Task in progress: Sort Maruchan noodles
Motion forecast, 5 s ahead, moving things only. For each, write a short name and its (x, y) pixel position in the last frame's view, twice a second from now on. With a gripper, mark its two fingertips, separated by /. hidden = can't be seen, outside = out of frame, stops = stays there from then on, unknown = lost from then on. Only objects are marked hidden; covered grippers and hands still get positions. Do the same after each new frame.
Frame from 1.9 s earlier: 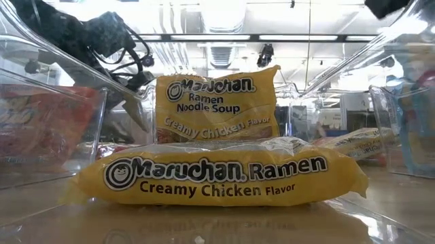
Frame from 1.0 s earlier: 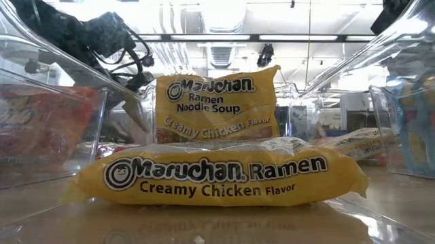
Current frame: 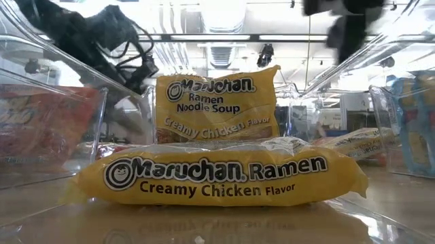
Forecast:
red noodle packet: (117, 153) (117, 153) (118, 153) (123, 153) (126, 153) hidden hidden hidden hidden hidden hidden
robot's left gripper: (143, 133)/(154, 124) (147, 123)/(157, 116) (130, 131)/(140, 128) (118, 147)/(129, 146) (142, 146)/(153, 143) (167, 136)/(177, 133) (151, 144)/(162, 140) (154, 150)/(165, 144) (160, 139)/(170, 134) (153, 154)/(165, 149) (162, 159)/(173, 154)
robot's right gripper: (346, 58)/(342, 67) (233, 81)/(239, 90) (199, 105)/(206, 113) (192, 109)/(198, 116) (199, 112)/(204, 117) (207, 119)/(213, 124) (196, 136)/(202, 143) (195, 137)/(201, 144) (205, 144)/(212, 152) stops

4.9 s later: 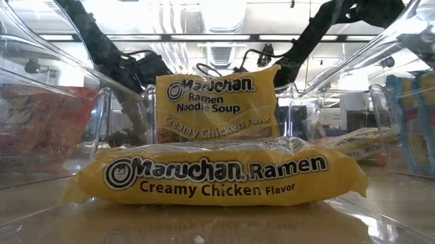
robot's left gripper: (161, 158)/(173, 153) (158, 162)/(170, 156) (157, 163)/(169, 158) (157, 163)/(169, 158) (162, 162)/(174, 155) (163, 161)/(174, 155) (167, 142)/(178, 134) (159, 128)/(168, 119) (166, 116)/(173, 106) (178, 100)/(183, 90) (188, 86)/(191, 77)
robot's right gripper: (203, 140)/(211, 150) (204, 141)/(213, 151) (199, 137)/(207, 147) (198, 141)/(206, 151) (195, 140)/(203, 151) (196, 141)/(202, 149) (197, 135)/(201, 142) (199, 136)/(203, 142) (199, 122)/(201, 130) (217, 117)/(217, 124) (229, 114)/(228, 117)

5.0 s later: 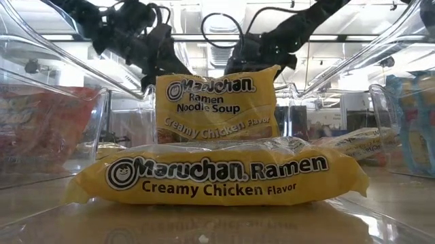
red noodle packet: hidden hidden hidden hidden hidden hidden (129, 39) (99, 20) (66, 31) (53, 62) (49, 85)
robot's left gripper: (188, 86)/(191, 77) (197, 81)/(199, 74) (198, 83)/(200, 76) (196, 86)/(198, 81) (195, 85)/(196, 81) (191, 80)/(192, 75) (158, 36)/(157, 28) outside (50, 3)/outside (40, 35)/(32, 21) (40, 43)/(32, 31)
robot's right gripper: (229, 114)/(228, 117) (216, 95)/(215, 97) (213, 86)/(212, 87) (212, 85)/(212, 86) (222, 87)/(221, 89) (250, 74)/(248, 79) (261, 67)/(262, 73) (269, 59)/(271, 66) (288, 62)/(289, 68) (292, 64)/(294, 71) (292, 64)/(293, 71)

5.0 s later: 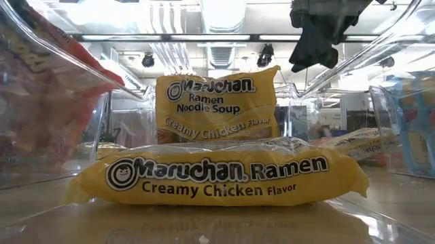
red noodle packet: (49, 85) (49, 98) (49, 117) (48, 127) (48, 134) stops
pale yellow noodle packet: (101, 152) (101, 152) (101, 152) (101, 152) (101, 152) (101, 152) (101, 152) (101, 152) (101, 152) (101, 152) (111, 152)
robot's left gripper: (40, 43)/(32, 31) (46, 57)/(39, 46) (42, 69)/(33, 55) (24, 91)/(12, 79) (39, 74)/(33, 64) (68, 72)/(80, 65) (101, 100)/(111, 98) (117, 126)/(130, 124) (109, 139)/(123, 140) (102, 145)/(115, 147) (123, 148)/(136, 146)

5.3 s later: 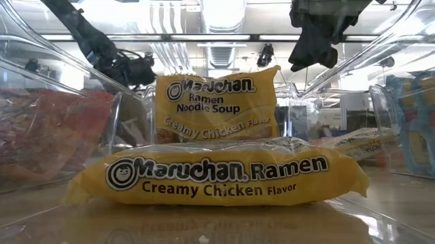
pale yellow noodle packet: (122, 152) (126, 152) (126, 152) (133, 152) (139, 152) (146, 152) (150, 152) hidden hidden hidden hidden
robot's left gripper: (138, 146)/(150, 142) (137, 135)/(148, 132) (117, 148)/(129, 149) (133, 152)/(145, 146) (141, 144)/(152, 138) (138, 143)/(150, 139) (139, 151)/(151, 147) (151, 151)/(162, 146) (164, 151)/(176, 144) (183, 132)/(195, 123) (172, 132)/(188, 125)
robot's right gripper: (291, 64)/(293, 70) (291, 64)/(293, 70) (291, 64)/(293, 70) (291, 64)/(293, 70) (291, 64)/(293, 70) (291, 64)/(293, 70) (291, 64)/(293, 70) (291, 64)/(293, 70) (291, 64)/(293, 70) (284, 57)/(284, 63) (265, 40)/(267, 47)

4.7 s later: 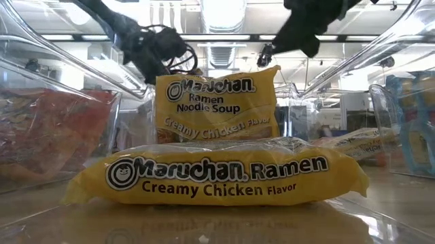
robot's left gripper: (185, 124)/(198, 116) (169, 138)/(186, 131) (169, 154)/(188, 148) (182, 162)/(199, 157) (169, 155)/(182, 153) (164, 158)/(178, 156) (163, 157)/(177, 156) (161, 163)/(175, 163) (180, 140)/(193, 136) (178, 154)/(191, 152) (175, 160)/(188, 158)
robot's right gripper: (274, 47)/(275, 54) (262, 38)/(263, 44) (251, 64)/(255, 67) (252, 70)/(255, 72) (252, 91)/(257, 96) (231, 119)/(236, 125) (226, 109)/(233, 121) (226, 115)/(235, 129) (227, 117)/(236, 131) (228, 119)/(238, 132) (227, 129)/(236, 143)

